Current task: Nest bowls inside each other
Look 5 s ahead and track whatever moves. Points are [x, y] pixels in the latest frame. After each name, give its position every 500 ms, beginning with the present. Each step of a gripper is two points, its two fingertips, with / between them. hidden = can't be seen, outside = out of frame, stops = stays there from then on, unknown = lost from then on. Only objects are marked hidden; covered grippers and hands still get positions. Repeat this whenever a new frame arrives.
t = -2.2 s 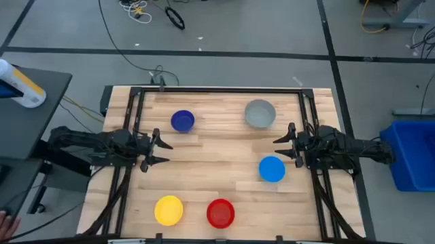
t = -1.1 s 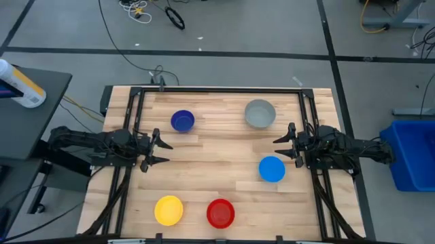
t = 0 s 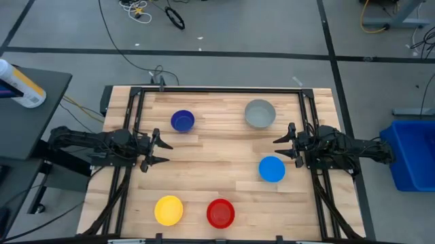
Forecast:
light blue bowl: [272, 169] [272, 169] [272, 169] [272, 169] [272, 169] [272, 169] [270, 168] [261, 153] [256, 121] [257, 115] [258, 117]
robot's left gripper: [173, 149]/[170, 160] [174, 145]/[171, 156] [173, 141]/[172, 152] stops
robot's right gripper: [275, 151]/[273, 143] [275, 151]/[273, 143] [276, 144]/[275, 135] [275, 131]/[277, 125] [271, 158]/[271, 153] [273, 162]/[275, 156] [275, 161]/[275, 160] [258, 145]/[258, 145] [261, 111]/[261, 111] [264, 107]/[264, 107] [265, 113]/[265, 112]

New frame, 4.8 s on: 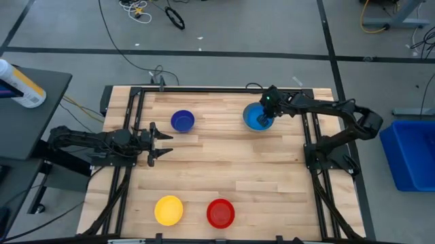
dark blue bowl: [182, 121] [182, 121] [182, 121] [183, 121] [183, 121] [184, 121] [184, 120] [185, 120] [189, 119] [196, 118] [230, 120]
robot's left gripper: [174, 138]/[173, 149] [174, 139]/[173, 150] [173, 135]/[174, 146] [178, 126]/[182, 135] [189, 126]/[192, 134] [189, 126]/[191, 130] [190, 128]/[190, 128] [191, 128]/[191, 128] [191, 128]/[191, 128] [199, 129]/[199, 129] [233, 129]/[233, 129]
robot's right gripper: [265, 113]/[265, 113] [262, 114]/[266, 111] [239, 111]/[243, 105] [231, 128]/[233, 121] [234, 147]/[235, 139] [234, 154]/[235, 145] [233, 174]/[229, 166] [233, 147]/[235, 140] [278, 140]/[278, 133] [272, 147]/[273, 141] [270, 146]/[271, 140]

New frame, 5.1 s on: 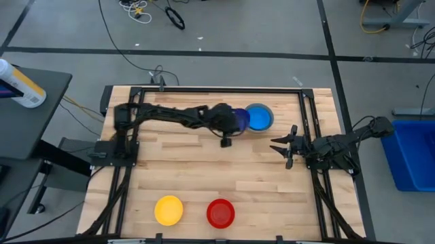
dark blue bowl: [238, 120] [256, 117] stops
red bowl: [220, 213] [220, 213] [220, 213] [220, 213] [220, 213] [220, 213] [220, 213] [220, 213] [220, 213] [225, 199] [240, 159]
robot's left gripper: [240, 130]/[240, 130] [259, 126]/[259, 126] [257, 127]/[257, 127] [260, 120]/[259, 129] [229, 145]/[227, 156] [231, 179]/[229, 190] [219, 196]/[218, 208] [222, 195]/[222, 207] [221, 196]/[222, 206] [224, 194]/[224, 194] [244, 138]/[244, 138]
robot's right gripper: [270, 146]/[271, 141] [269, 147]/[270, 142] [269, 148]/[270, 142] [269, 148]/[270, 142] [269, 150]/[269, 145] [269, 153]/[269, 148] [269, 156]/[269, 151] stops

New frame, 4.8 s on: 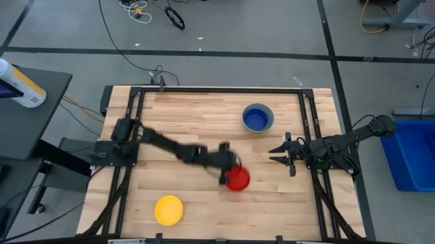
red bowl: [237, 178] [246, 129] [256, 115] [255, 117] stops
robot's left gripper: [240, 165]/[240, 165] [247, 112]/[247, 112] [256, 105]/[256, 105] [254, 107]/[254, 107] [252, 110]/[252, 110] [254, 108]/[256, 114] [252, 106]/[254, 115] [216, 144]/[217, 155] [184, 183]/[185, 193] [172, 195]/[174, 207] [172, 195]/[174, 207]

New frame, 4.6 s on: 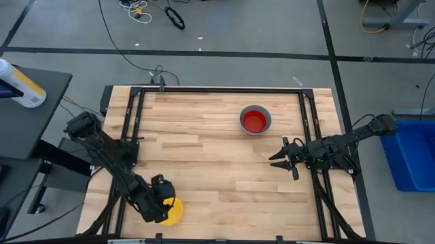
yellow bowl: [169, 211] [177, 208] [186, 205] [207, 180] [232, 148] [256, 117] [250, 121] stops
robot's left gripper: [172, 195]/[174, 207] [172, 196]/[173, 207] [181, 198]/[181, 198] [225, 146]/[225, 146] [241, 109]/[241, 109] [255, 106]/[255, 106] [248, 111]/[248, 111] [250, 110]/[252, 117] [257, 109]/[256, 120] [249, 126]/[242, 138] [244, 134]/[230, 141]

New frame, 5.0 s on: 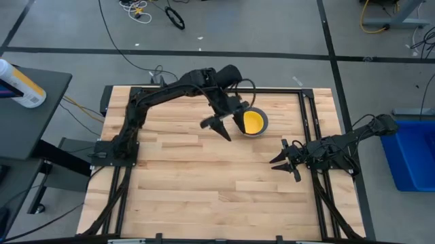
robot's left gripper: [244, 134]/[230, 141] [248, 127]/[239, 136] [208, 139]/[192, 145] [199, 124]/[194, 137] [186, 156]/[180, 168] [177, 164]/[169, 176] [164, 156]/[157, 169] [165, 157]/[158, 170] [165, 157]/[159, 170] [167, 156]/[161, 168] [168, 153]/[163, 166]
robot's right gripper: [272, 168]/[270, 163] [272, 168]/[270, 163] [272, 168]/[270, 163] [272, 168]/[270, 163] [272, 168]/[270, 162] [272, 168]/[270, 163] [272, 168]/[270, 163] [274, 169]/[272, 163] [279, 165]/[277, 159] [288, 178]/[283, 172] [279, 166]/[277, 160]

